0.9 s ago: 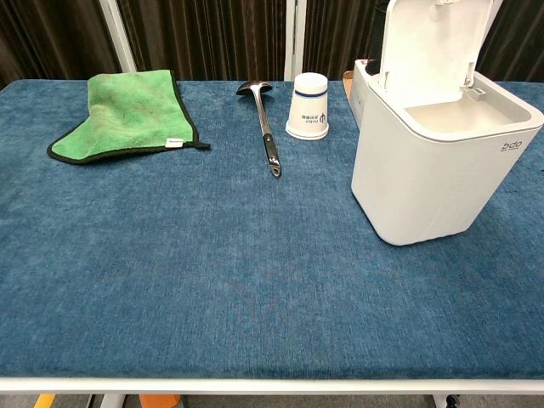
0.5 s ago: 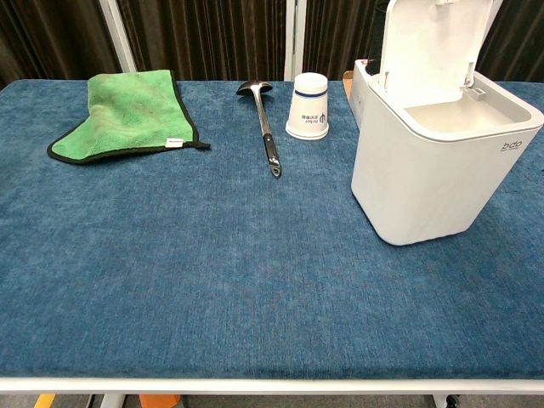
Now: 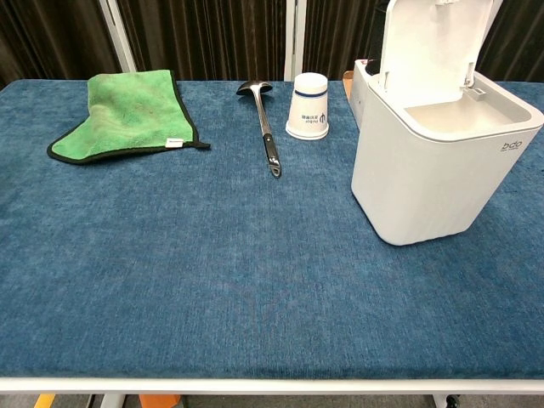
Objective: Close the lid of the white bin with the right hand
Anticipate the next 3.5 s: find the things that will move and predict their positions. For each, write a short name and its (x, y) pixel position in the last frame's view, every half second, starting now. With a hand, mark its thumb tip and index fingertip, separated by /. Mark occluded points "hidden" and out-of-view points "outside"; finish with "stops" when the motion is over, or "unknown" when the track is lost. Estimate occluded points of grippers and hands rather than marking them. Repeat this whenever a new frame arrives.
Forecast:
white bin lid: (434, 48) (434, 48) (434, 48) (437, 48) (453, 57) (455, 91) (456, 102) (454, 101)
right black robot hand: outside outside (491, 3)/(502, 0) (471, 17)/(476, 0) (514, 40)/(476, 25) (497, 97)/(473, 56) (490, 117)/(478, 73) outside

